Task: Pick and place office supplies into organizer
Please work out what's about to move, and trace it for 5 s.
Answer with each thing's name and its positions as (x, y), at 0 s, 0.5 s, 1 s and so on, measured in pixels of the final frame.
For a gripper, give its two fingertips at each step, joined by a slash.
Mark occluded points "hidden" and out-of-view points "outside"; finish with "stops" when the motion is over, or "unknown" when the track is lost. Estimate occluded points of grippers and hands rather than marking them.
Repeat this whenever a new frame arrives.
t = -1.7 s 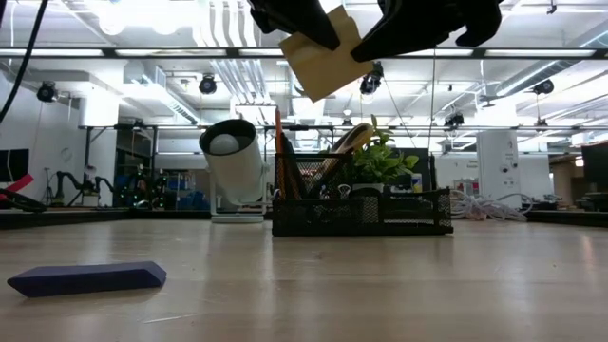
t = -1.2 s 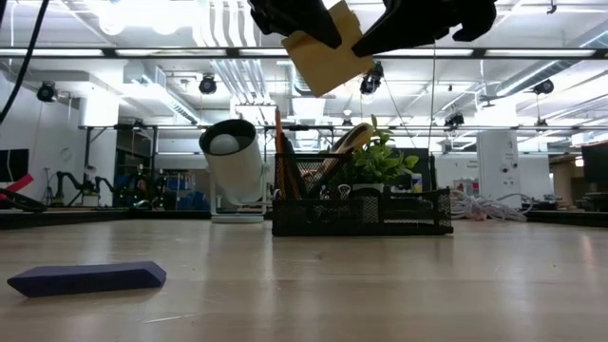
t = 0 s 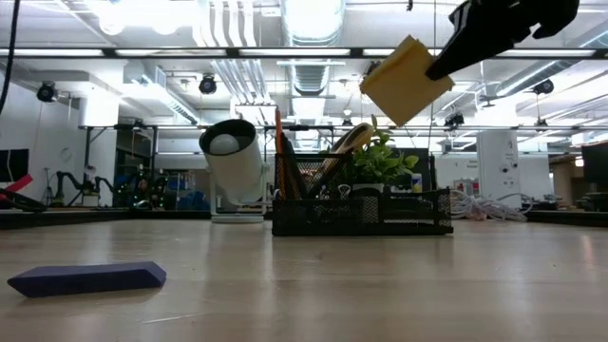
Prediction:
yellow sticky note pad: (407, 81) (403, 108) (398, 136) (395, 160) (400, 171) (407, 189) (410, 198) stops
robot's right gripper: (425, 79)/(425, 79) (426, 115)/(426, 115) (420, 151)/(420, 151) (408, 161)/(408, 161) (409, 168)/(409, 168) (404, 173)/(406, 169) (397, 146)/(401, 141) (422, 69)/(425, 69) (433, 90)/(432, 98) (437, 164)/(433, 164) (428, 172)/(426, 170)

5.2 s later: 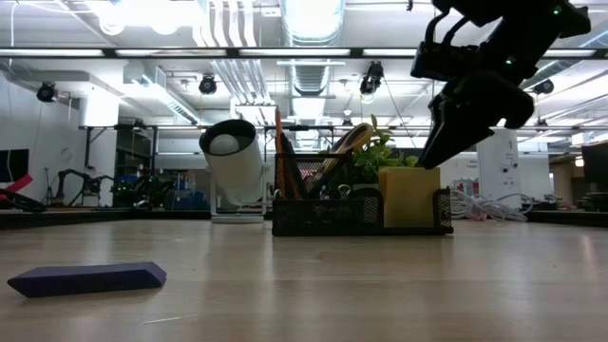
yellow sticky note pad: (409, 199) (400, 209) (399, 210) (398, 210) stops
robot's left gripper: outside outside outside outside outside outside outside outside outside outside (249, 61)/(246, 8)
robot's right gripper: (420, 169)/(418, 167) (425, 176)/(422, 174) (411, 166)/(409, 165) (416, 196)/(410, 195) (406, 223)/(406, 223) (387, 212)/(387, 212) (379, 165)/(379, 165) (401, 39)/(401, 39) (462, 72)/(462, 72) (467, 75)/(467, 76) (467, 79)/(467, 79)

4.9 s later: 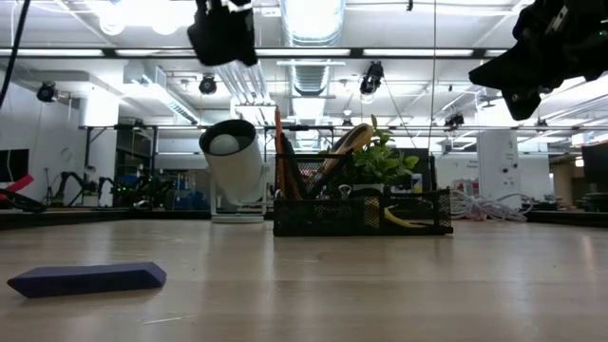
purple eraser: (87, 279) (87, 279) (87, 279) (87, 279) (87, 279) (87, 279) (86, 280) (85, 280) (89, 274) (100, 248) (201, 189)
robot's left gripper: (253, 49)/outside (217, 45)/outside (163, 71)/outside (138, 194)/(116, 180) (151, 216)/(132, 207) (119, 266)/(91, 277) (112, 278)/(90, 289) (104, 286)/(95, 290) (109, 280)/(104, 282) (131, 230)/(128, 228) (216, 176)/(218, 172)

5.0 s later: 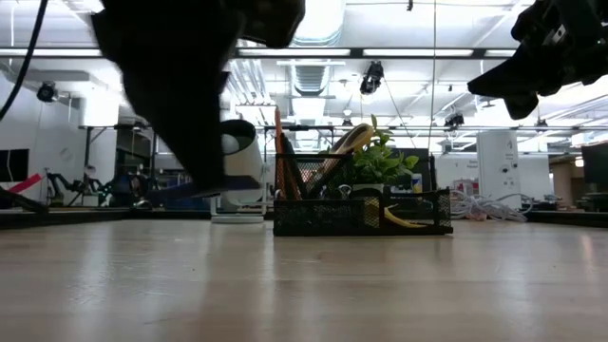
purple eraser: (201, 189) (278, 177) (291, 173) (300, 170) (301, 172) (301, 181) (300, 215) stops
robot's left gripper: (216, 176)/(218, 172) (279, 169)/(282, 167) (307, 153)/(310, 153) (306, 161)/(309, 162) (305, 160)/(309, 161) (305, 160)/(309, 161) (302, 159)/(313, 163) (326, 111)/(341, 107) outside outside outside

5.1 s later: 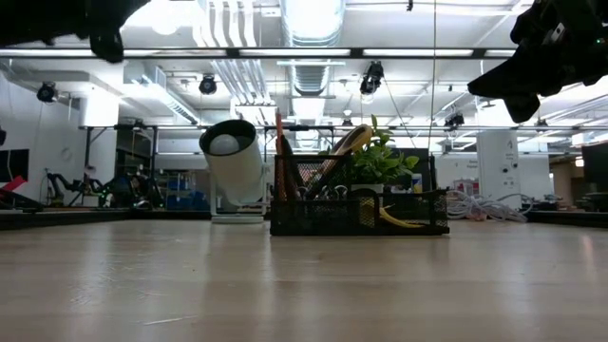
robot's left gripper: outside (146, 50)/(146, 50) (148, 55)/(148, 55) (149, 62)/(149, 62) (148, 77)/(148, 77) (144, 94)/(144, 94) (143, 85)/(143, 85) stops
robot's right gripper: (466, 90)/(466, 90) (463, 77)/(463, 77) (475, 50)/(475, 50) (488, 47)/(488, 47) (486, 63)/(486, 63) (483, 71)/(483, 71) (479, 76)/(479, 76) stops

